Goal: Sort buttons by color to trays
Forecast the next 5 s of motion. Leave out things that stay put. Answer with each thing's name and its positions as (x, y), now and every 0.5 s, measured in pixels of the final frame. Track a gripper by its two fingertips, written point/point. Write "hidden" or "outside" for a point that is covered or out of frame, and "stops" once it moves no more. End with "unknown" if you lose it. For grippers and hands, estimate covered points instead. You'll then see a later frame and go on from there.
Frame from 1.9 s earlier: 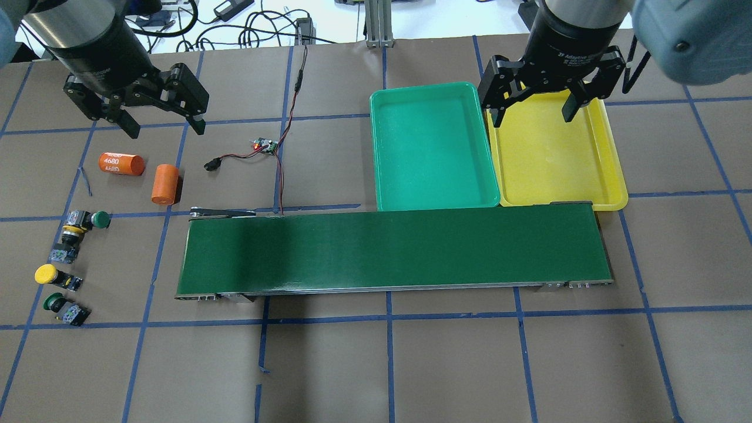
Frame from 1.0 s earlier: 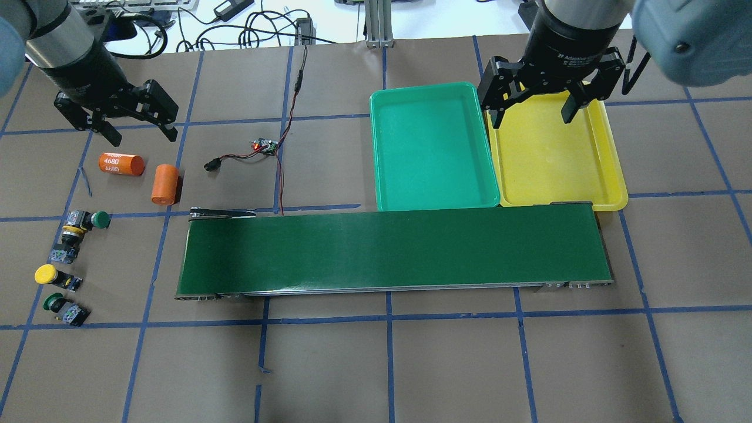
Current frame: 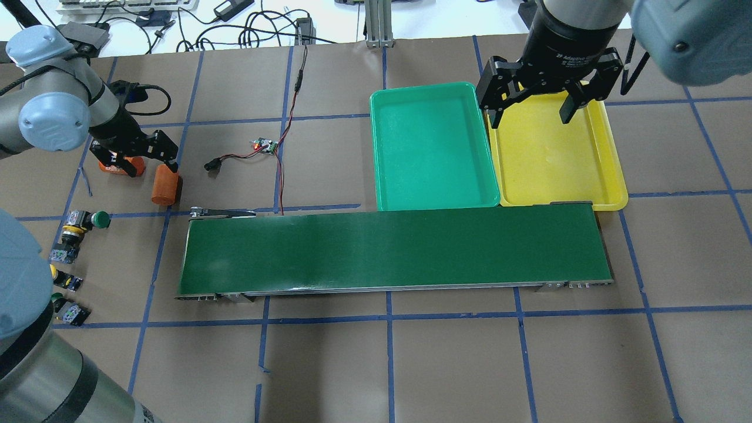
plain orange cylinder: (166, 184) (166, 184) (157, 180) (162, 197) (194, 223) (226, 244) (237, 245) (242, 244) (251, 244) (261, 244) (271, 244)
robot's left gripper: (136, 174)/(174, 169) (148, 186)/(184, 182) (150, 183)/(169, 182) (152, 190)/(172, 193) (190, 224)/(204, 237) (220, 241)/(227, 261) (227, 232)/(238, 261) (181, 217)/(204, 250) (80, 211)/(113, 233) (37, 247)/(73, 257) (42, 261)/(80, 263)

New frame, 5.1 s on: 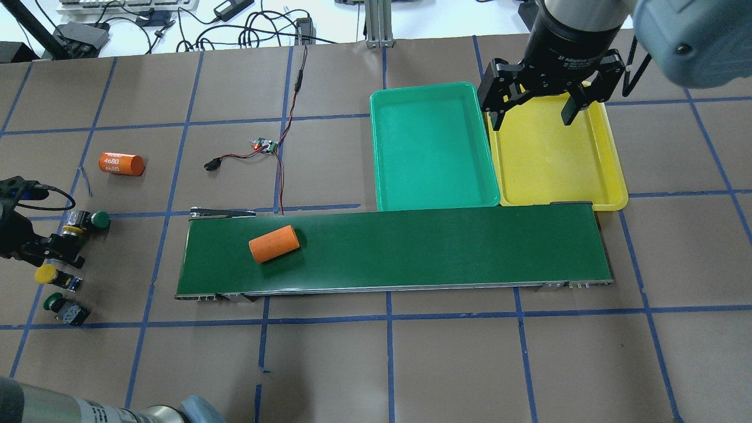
plain orange cylinder: (274, 244) (280, 244) (290, 244) (301, 243) (309, 243) (315, 242) (324, 242) (333, 242) (348, 241) (358, 241) (368, 241)
yellow push button: (58, 277) (58, 277) (53, 276) (55, 267) (87, 237) (134, 222) (183, 232) (232, 241) (250, 243) (261, 243) (270, 242)
robot's left gripper: (43, 263)/(81, 264) (45, 273)/(77, 274) (45, 279)/(71, 280) (45, 270)/(60, 271) (101, 226)/(116, 227) (188, 224)/(204, 221) (232, 237)/(249, 234) (234, 242)/(257, 238) (199, 223)/(247, 213) (111, 222)/(161, 211) (43, 267)/(88, 262)
robot's right gripper: (497, 124)/(562, 120) (497, 124)/(562, 120) (502, 128)/(567, 123) (510, 147)/(577, 140) (517, 167)/(585, 159) (514, 149)/(582, 141) (519, 119)/(584, 114) (547, 115)/(612, 111) (547, 127)/(610, 121) (546, 150)/(608, 145) (549, 149)/(612, 144)

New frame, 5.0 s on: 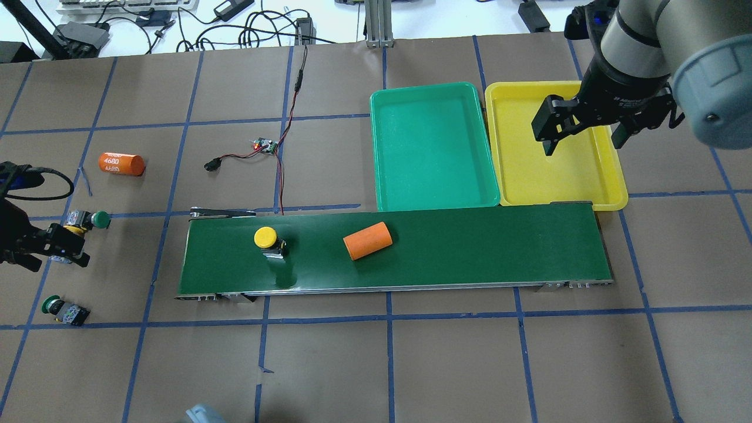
plain orange cylinder: (368, 241) (376, 241) (383, 240) (391, 240) (400, 240) (408, 239) (418, 239) (427, 239) (435, 238) (444, 238) (452, 238)
yellow push button: (270, 242) (279, 242) (285, 242) (293, 242) (302, 241) (311, 241) (322, 241) (330, 241) (338, 240) (346, 240) (355, 240)
green push button: (65, 310) (65, 310) (65, 310) (65, 310) (65, 310) (70, 299) (92, 260) (152, 222) (208, 223) (244, 236) (251, 242)
robot's left gripper: (43, 267)/(88, 262) (38, 294)/(74, 304) (41, 299)/(70, 317) (48, 302)/(76, 321) (53, 304)/(79, 321) (49, 301)/(76, 314) (71, 264)/(104, 271) (137, 220)/(173, 221) (203, 222)/(240, 218) (226, 237)/(265, 233) (204, 225)/(249, 219)
robot's right gripper: (549, 149)/(612, 144) (545, 153)/(607, 147) (545, 153)/(608, 147) (543, 151)/(606, 145) (527, 199)/(588, 193) (491, 240)/(549, 228) (493, 257)/(540, 229) (499, 258)/(532, 219) (494, 258)/(517, 215) (496, 265)/(505, 219) (502, 255)/(505, 208)

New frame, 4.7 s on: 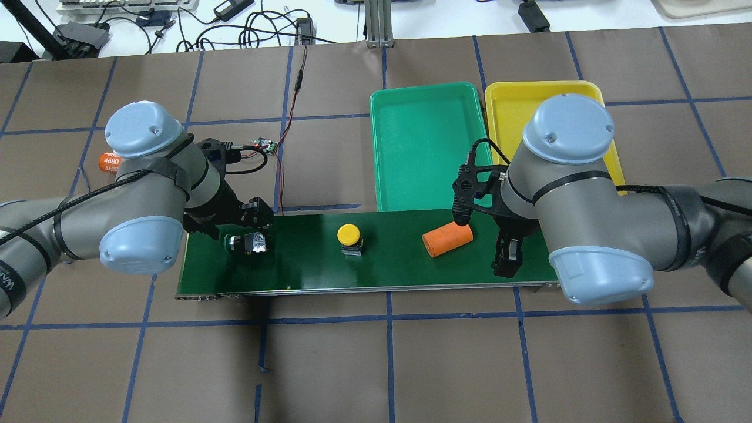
plain orange cylinder: (448, 239) (455, 237) (462, 237) (471, 237) (478, 237) (487, 237) (496, 237) (505, 236) (513, 236) (522, 235) (532, 235)
yellow push button: (350, 240) (358, 240) (366, 239) (374, 239) (382, 239) (392, 238) (401, 237) (411, 236) (419, 236) (428, 236) (437, 235)
green push button: (247, 243) (255, 241) (265, 240) (273, 240) (280, 240) (289, 239) (298, 239) (307, 238) (315, 237) (323, 237) (333, 237)
yellow push button: hidden (68, 243) (68, 243) (68, 243) (68, 243) (67, 243) (87, 232) (118, 217) (191, 229) (228, 238) (244, 245)
robot's left gripper: (221, 236)/(265, 231) (175, 211)/(221, 204) (92, 208)/(136, 205) (37, 233)/(77, 232) (42, 245)/(78, 246) (54, 248)/(78, 250) (59, 246)/(75, 247) (111, 226)/(129, 225) (185, 234)/(204, 231) (224, 242)/(244, 238) (221, 248)/(254, 242)
robot's right gripper: (496, 263)/(502, 217) (505, 250)/(509, 203) (507, 253)/(509, 207) (508, 268)/(509, 221) (517, 259)/(515, 212) stops

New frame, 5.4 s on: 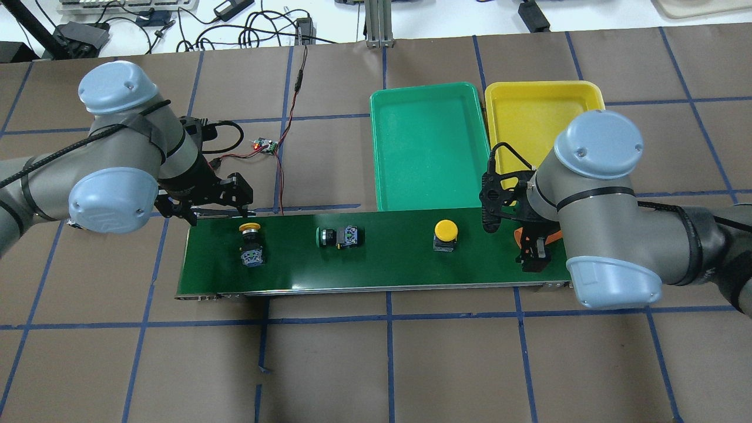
plain orange cylinder: (539, 235) (548, 235) (558, 235) (567, 235) (576, 235) hidden hidden hidden hidden hidden (644, 220)
yellow push button: (445, 235) (455, 235) (465, 234) (474, 234) (483, 234) (491, 234) (500, 234) (510, 234) (513, 228) (522, 199) (544, 134)
green push button: (340, 237) (348, 236) (358, 236) (367, 236) (375, 236) (383, 235) (392, 235) (401, 234) (408, 234) (416, 234) (425, 233)
yellow push button: (250, 244) (261, 244) (271, 244) (279, 244) (287, 243) (295, 243) (304, 243) (313, 242) (321, 242) (329, 242) (337, 241)
green push button: (88, 220) (88, 220) (88, 220) (88, 220) (88, 220) (88, 220) (88, 220) (88, 220) (86, 218) (103, 218) (152, 220)
robot's left gripper: (197, 222)/(243, 214) (120, 207)/(165, 203) (65, 216)/(105, 218) (64, 222)/(99, 229) (70, 218)/(103, 226) (63, 212)/(97, 220) (63, 210)/(97, 218) (67, 214)/(101, 220) (70, 216)/(98, 222) (74, 215)/(105, 218) (132, 223)/(168, 220)
robot's right gripper: (520, 257)/(519, 210) (520, 257)/(519, 210) (520, 257)/(519, 210) (520, 257)/(518, 210) (520, 257)/(519, 211) (520, 258)/(518, 211) (520, 258)/(518, 211) (519, 254)/(518, 216) (517, 245)/(517, 225) (525, 203)/(525, 183) (548, 144)/(548, 127)

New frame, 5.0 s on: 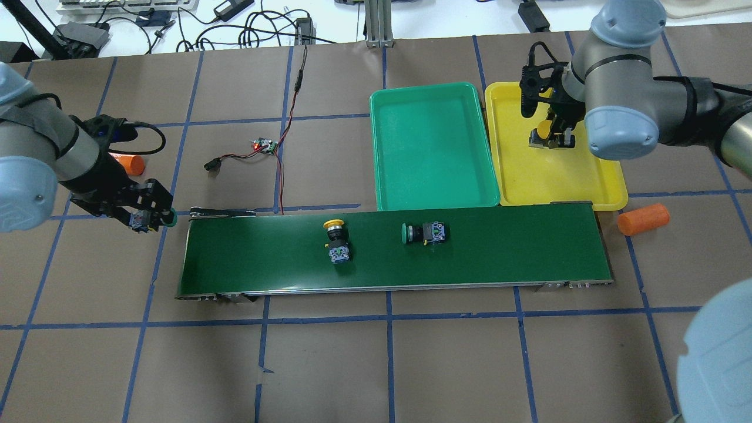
yellow push button: (544, 134) (562, 182) (576, 181) (576, 181) hidden hidden (576, 181) (576, 181) hidden (576, 181) (576, 181)
green push button: (425, 233) (432, 233) (440, 233) (447, 233) (454, 232) (463, 232) (472, 232) (475, 209) (469, 165) (458, 146) (450, 147)
yellow push button: (337, 241) (344, 241) (352, 241) (359, 240) (367, 240) (375, 240) (384, 240) (392, 239) (398, 239) (405, 239) (412, 239)
green push button: (153, 220) (221, 244) (247, 251) (258, 251) (266, 251) (275, 251) (284, 250) (291, 250) (297, 250) (304, 250) (313, 250)
robot's left gripper: (133, 223)/(169, 220) (205, 251)/(244, 244) (222, 249)/(267, 243) (177, 192)/(224, 188) (106, 150)/(148, 147) (79, 144)/(117, 144) (77, 147)/(113, 148) (82, 151)/(116, 152) (91, 158)/(125, 159) (97, 163)/(131, 162) (100, 167)/(134, 164)
robot's right gripper: (548, 144)/(549, 126) (549, 159)/(548, 122) (542, 204)/(537, 165) (516, 236)/(510, 194) (508, 242)/(502, 200) (495, 248)/(488, 205) (479, 253)/(472, 211) (482, 226)/(479, 207) (468, 158)/(465, 140) (458, 138)/(454, 122) (468, 157)/(461, 121)

